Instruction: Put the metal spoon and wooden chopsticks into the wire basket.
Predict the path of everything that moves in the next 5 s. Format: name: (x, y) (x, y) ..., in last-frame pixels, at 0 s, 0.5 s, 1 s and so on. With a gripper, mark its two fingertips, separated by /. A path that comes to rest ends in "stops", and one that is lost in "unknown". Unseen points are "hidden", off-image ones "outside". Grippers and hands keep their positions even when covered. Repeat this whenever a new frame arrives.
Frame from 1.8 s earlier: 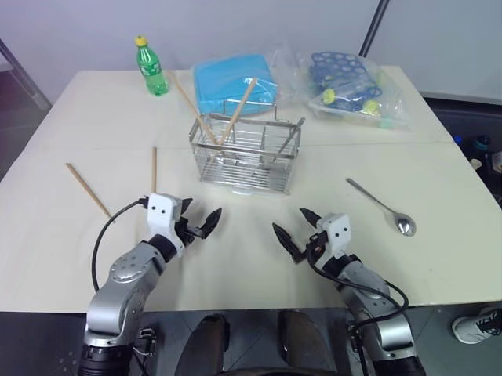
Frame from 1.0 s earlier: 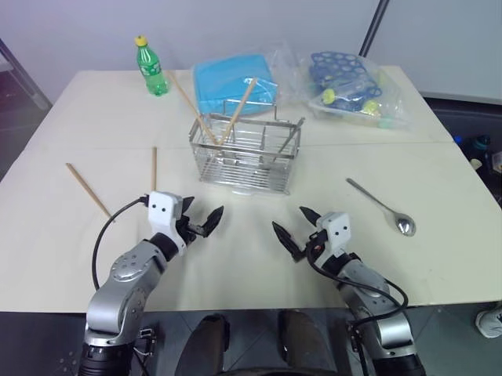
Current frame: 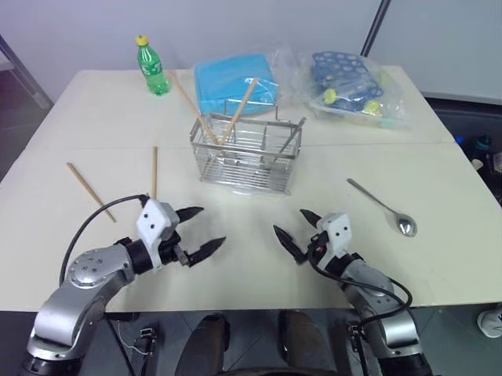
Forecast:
metal spoon: (386, 208) (386, 208) (386, 208) (386, 208) (386, 208) (389, 186) (397, 131) (406, 76) (339, 54) (283, 63) (275, 80)
left gripper: (204, 208)/(226, 237) (235, 203)/(249, 242) (246, 199)/(260, 238) (248, 194)/(264, 232) (239, 196)/(258, 232) (234, 193)/(254, 228) (232, 181)/(251, 216) (231, 168)/(249, 203) (217, 161)/(239, 192) (208, 156)/(235, 184) (203, 155)/(231, 181)
right gripper: (273, 225)/(300, 209) (293, 230)/(320, 214) (350, 213)/(378, 192) (376, 206)/(396, 183) (375, 209)/(390, 189) (378, 185)/(387, 175) (389, 132)/(397, 125) (400, 78)/(406, 75) (330, 46)/(338, 44) (275, 56)/(282, 54) (267, 78)/(275, 76)

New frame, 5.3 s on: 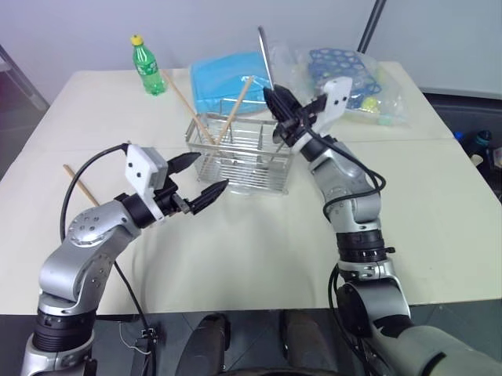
metal spoon: (273, 89) (265, 143) (265, 154) stops
wooden chopstick: (154, 186) (154, 186) (154, 186) (154, 186) (154, 186) (154, 186) (153, 186) (149, 186) hidden (132, 52) (171, 48)
left gripper: (202, 154)/(229, 179) (170, 145)/(203, 165) (133, 135)/(169, 147) (118, 157)/(155, 160) (128, 166)/(168, 166) (126, 175)/(163, 174) (131, 183)/(161, 181) (142, 189)/(149, 189) (132, 155)/(138, 155) (129, 35)/(135, 35) (169, 26)/(173, 28)
right gripper: (264, 88)/(274, 85) (265, 104)/(290, 86) (274, 117)/(304, 84) (282, 214)/(298, 172) (290, 237)/(303, 191) (291, 236)/(304, 192) (291, 235)/(304, 191) (292, 233)/(306, 190) (296, 222)/(311, 181) (302, 187)/(325, 154) (306, 171)/(333, 145)

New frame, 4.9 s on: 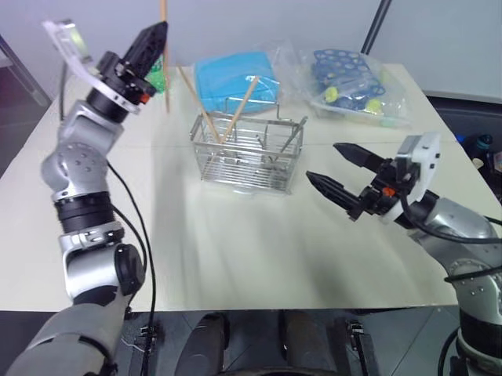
wooden chopstick: (166, 46) (192, 55) (212, 66) (216, 81) (220, 115) stops
wooden chopstick: (91, 193) (91, 193) (91, 193) (91, 193) (91, 193) (91, 193) (93, 191) (99, 186) (103, 183) (101, 185) (91, 186)
left gripper: (163, 21)/(168, 23) (191, 46)/(196, 47) (209, 67)/(216, 69) (208, 79)/(220, 83) (164, 60)/(194, 61) (91, 88)/(126, 78) (77, 172)/(111, 163) (80, 183)/(107, 172) (86, 186)/(107, 175) (94, 188)/(103, 183) (88, 187)/(94, 184)
right gripper: (306, 172)/(333, 145) (305, 170)/(334, 144) (305, 168)/(335, 143) (306, 165)/(336, 140) (297, 175)/(323, 144) (281, 198)/(297, 156) (272, 211)/(283, 165) (271, 209)/(284, 165) (273, 203)/(288, 159) (276, 199)/(291, 156) (279, 200)/(294, 158)

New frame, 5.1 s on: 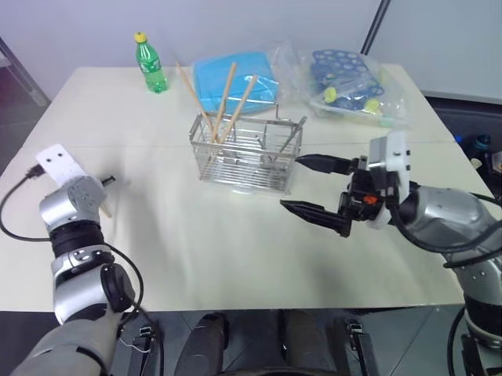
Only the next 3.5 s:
wooden chopstick: (89, 186) (116, 133) (163, 79) (199, 54) (208, 71) (217, 89) (214, 113) (213, 113)
left gripper: (86, 187)/(93, 184) (113, 129)/(119, 127) (160, 68)/(166, 68) (197, 37)/(204, 38) (203, 48)/(218, 51) (208, 60)/(232, 64) (194, 63)/(224, 72) (163, 92)/(195, 111)
right gripper: (279, 201)/(295, 159) (276, 191)/(295, 153) (269, 181)/(293, 147) (261, 175)/(289, 145) (263, 175)/(291, 145) (265, 175)/(293, 146) (274, 176)/(302, 146) (294, 180)/(318, 150)

